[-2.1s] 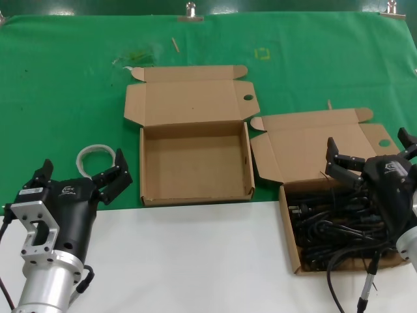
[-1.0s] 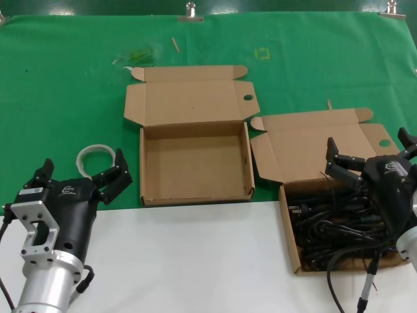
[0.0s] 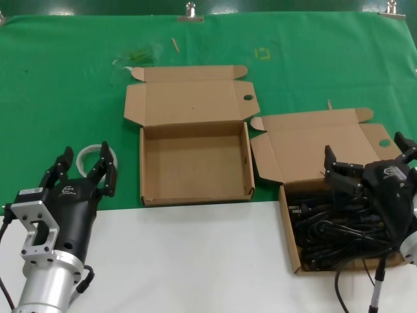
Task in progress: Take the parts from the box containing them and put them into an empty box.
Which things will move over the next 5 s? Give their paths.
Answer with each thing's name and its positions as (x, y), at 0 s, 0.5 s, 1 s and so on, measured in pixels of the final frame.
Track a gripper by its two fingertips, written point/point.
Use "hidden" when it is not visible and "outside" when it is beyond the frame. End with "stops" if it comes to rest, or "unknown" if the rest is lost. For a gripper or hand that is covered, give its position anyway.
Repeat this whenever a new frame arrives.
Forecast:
robot's left gripper: (67, 150)/(105, 145) (79, 146)/(94, 144) (84, 145)/(89, 144) stops
robot's right gripper: (328, 149)/(394, 135) (309, 153)/(369, 122) (301, 169)/(350, 121) (318, 197)/(346, 136) (345, 226)/(352, 159) (381, 268)/(370, 198) (397, 274)/(381, 207) (396, 272)/(380, 208) (400, 267)/(384, 204) (396, 254)/(385, 199) (388, 244)/(380, 208)

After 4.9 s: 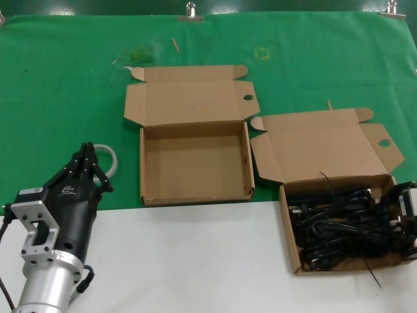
bundled black power cord: (358, 233) (356, 227) (349, 212) (337, 188) (312, 170) (270, 160) (229, 151) (204, 152) (202, 164) (205, 162) (207, 163)
robot's right gripper: (389, 246)/(381, 206) (383, 234)/(379, 214) (378, 214)/(375, 195) (371, 191)/(368, 171) (338, 169)/(336, 150) (295, 159)/(294, 140) (252, 154)/(251, 136) (217, 157)/(217, 139) (223, 169)/(222, 152) (225, 168)/(225, 151) (227, 166)/(228, 143)

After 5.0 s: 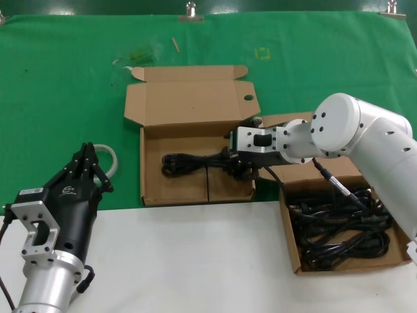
robot's left gripper: (84, 145)/(89, 144) (84, 145)/(89, 144) (84, 145)/(89, 144) (84, 145)/(89, 144) (84, 145)/(90, 144) (79, 146)/(94, 144) (66, 151)/(105, 145) (55, 157)/(115, 148) (50, 160)/(118, 150) stops
robot's right gripper: (227, 166)/(228, 143) (225, 166)/(227, 128) (229, 165)/(232, 113) (238, 165)/(244, 107) (240, 163)/(248, 105) (230, 162)/(243, 105) (216, 156)/(244, 102) (223, 146)/(265, 99) (251, 138)/(306, 104) (297, 137)/(361, 118) (325, 140)/(392, 130)

